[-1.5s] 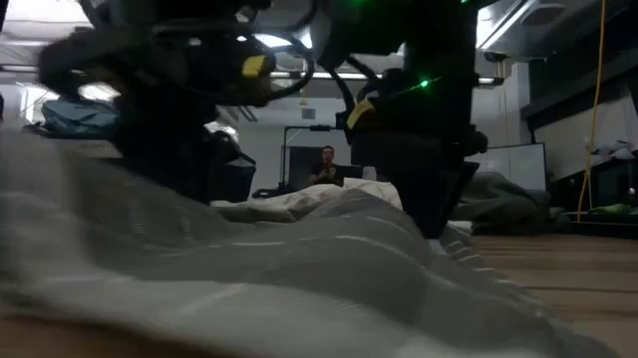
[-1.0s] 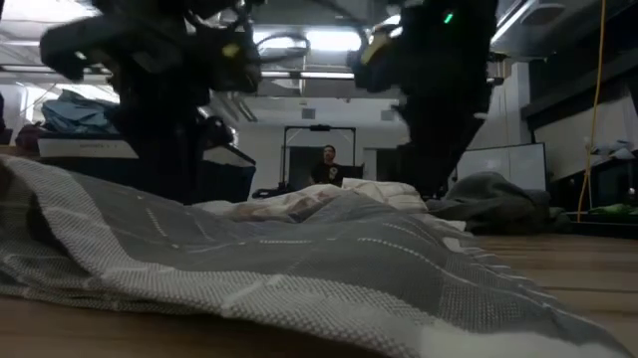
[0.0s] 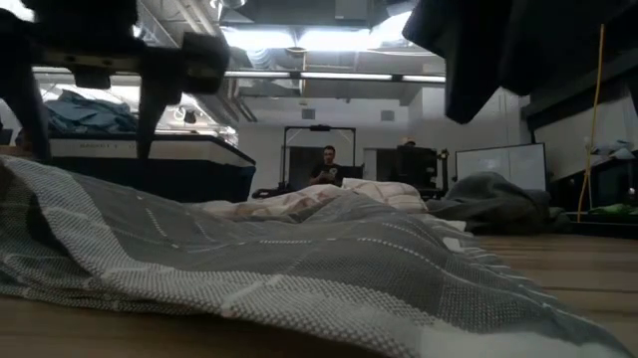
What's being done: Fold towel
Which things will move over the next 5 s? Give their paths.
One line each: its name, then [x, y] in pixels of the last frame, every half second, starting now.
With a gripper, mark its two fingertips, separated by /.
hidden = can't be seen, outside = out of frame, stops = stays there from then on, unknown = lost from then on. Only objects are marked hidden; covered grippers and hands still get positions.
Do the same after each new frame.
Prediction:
gray plaid towel: [257, 261] [257, 261] [257, 261] [246, 261] [200, 252] [193, 253] [202, 242] [188, 211] [176, 236] [169, 234] [234, 164]
left gripper: [45, 165]/[143, 161] [36, 194]/[160, 193] [27, 223]/[177, 224] [65, 242]/[198, 231] [107, 248]/[206, 237] [131, 249]/[189, 243] [127, 233]/[157, 230] [49, 197]/[70, 197] outside outside [110, 40]/[125, 40]
right gripper: [458, 123]/[520, 95] [460, 182]/[543, 177] [462, 240]/[567, 259] [428, 274]/[522, 321] [334, 274]/[376, 322] [274, 292]/[296, 311] [149, 314]/[172, 328] [40, 263]/[61, 273] outside outside outside

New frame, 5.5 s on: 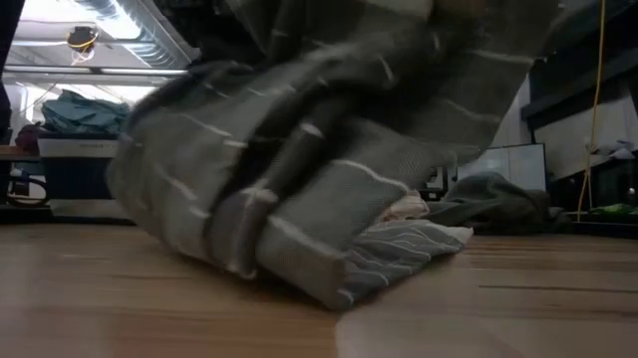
gray plaid towel: [319, 159] [307, 198] [304, 209] [303, 221] [300, 229] [302, 231] [304, 234] [304, 235] [306, 235] stops
left gripper: [249, 85]/[264, 85] [274, 157]/[287, 153] [275, 184]/[290, 182] [278, 194]/[293, 192] [263, 181]/[284, 185] [208, 115]/[259, 147] [153, 50]/[233, 110] [159, 117]/[221, 183] outside outside outside
right gripper: outside [395, 50]/[404, 52] [346, 154]/[356, 156] [313, 229]/[328, 232] [338, 224]/[356, 227] [331, 164]/[349, 169] [325, 103]/[342, 110] [312, 152]/[321, 158] outside outside outside

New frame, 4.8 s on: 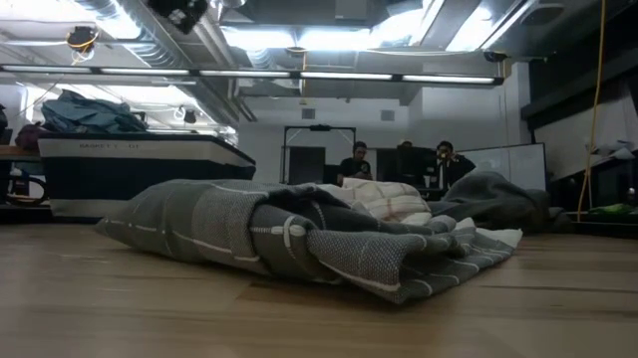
left gripper: outside [140, 5]/[191, 45] [153, 22]/[200, 57] [158, 33]/[206, 67] [145, 32]/[204, 69] [128, 38]/[195, 78] stops
right gripper: outside [488, 30]/[518, 20] outside outside [373, 75]/[408, 8] [361, 56]/[389, 0] [358, 73]/[390, 0] [326, 87]/[369, 6] [304, 87]/[319, 45] [303, 83]/[293, 54] [302, 83]/[288, 30]

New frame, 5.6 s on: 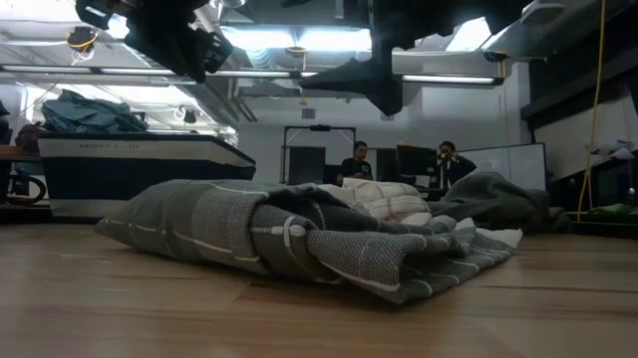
left gripper: [128, 40]/[198, 81] [125, 33]/[195, 79] [118, 30]/[189, 84] [113, 95]/[152, 121] [117, 148]/[154, 155] [129, 178]/[172, 177] [151, 182]/[197, 179] [167, 166]/[214, 165] [134, 107]/[176, 117] [66, 73]/[122, 97] [84, 78]/[136, 100]
right gripper: [301, 84]/[282, 2] [320, 98]/[301, 13] [350, 111]/[335, 23] [369, 152]/[377, 150] [366, 158]/[378, 171] [361, 156]/[373, 164] [361, 156]/[373, 164] [366, 141]/[378, 149] [382, 84]/[392, 89] [360, 91]/[371, 97] [337, 90]/[351, 97]

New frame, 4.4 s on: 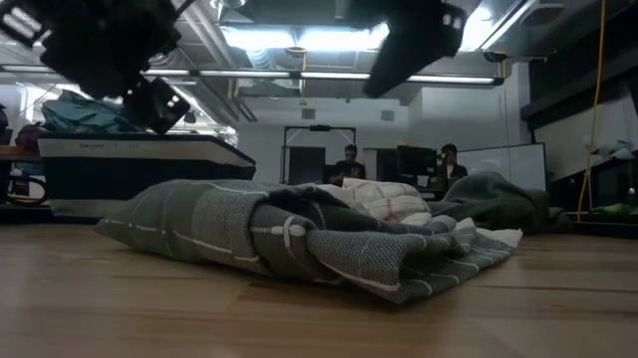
gray plaid towel: [309, 237] [309, 237] [309, 237] [309, 237] [309, 237] [311, 237] [297, 232] [252, 201] [183, 186] [132, 184] [111, 180]
left gripper: [62, 72]/[120, 96] [80, 77]/[133, 100] [95, 110]/[150, 120] [115, 183]/[176, 166] [146, 202]/[202, 183] [162, 218]/[209, 202] [150, 229]/[189, 219] [107, 200]/[132, 196] [75, 189]/[95, 187] [62, 189]/[82, 187] [52, 189]/[72, 187]
right gripper: [365, 92]/[375, 97] [342, 90]/[355, 97] [336, 108]/[351, 116] [347, 143]/[361, 151] [371, 192]/[453, 214] [372, 224]/[438, 284] [329, 249]/[347, 266] [215, 192]/[238, 211] [110, 151]/[132, 168] [55, 133]/[75, 148] [41, 99]/[61, 114]

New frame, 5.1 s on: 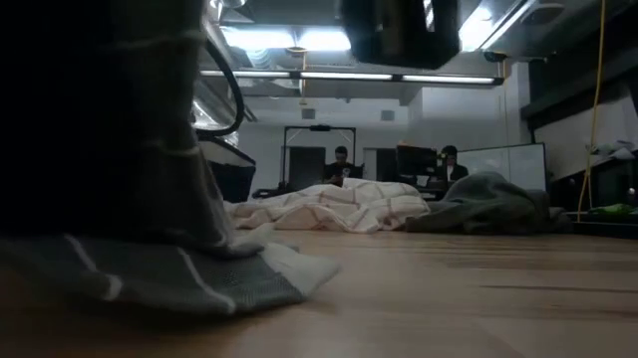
gray plaid towel: [108, 179] [118, 194] [120, 199] [95, 210] [111, 201] [154, 180] [159, 161] [131, 185] [112, 201] [107, 207] [101, 213]
left gripper: [50, 189]/[70, 187] [50, 194]/[70, 192] [50, 194]/[70, 192] [43, 197]/[63, 195] [51, 169]/[71, 168] [69, 119]/[89, 119] [55, 85]/[75, 85] [49, 125]/[69, 125] [45, 151]/[67, 152] [45, 157]/[73, 160] [45, 163]/[79, 168]
right gripper: [40, 89]/[60, 104] [45, 89]/[65, 104] [45, 89]/[65, 104] outside outside outside [199, 55]/[229, 75] [158, 96]/[189, 124] [129, 128]/[162, 160] [119, 143]/[155, 174] [108, 159]/[147, 188]

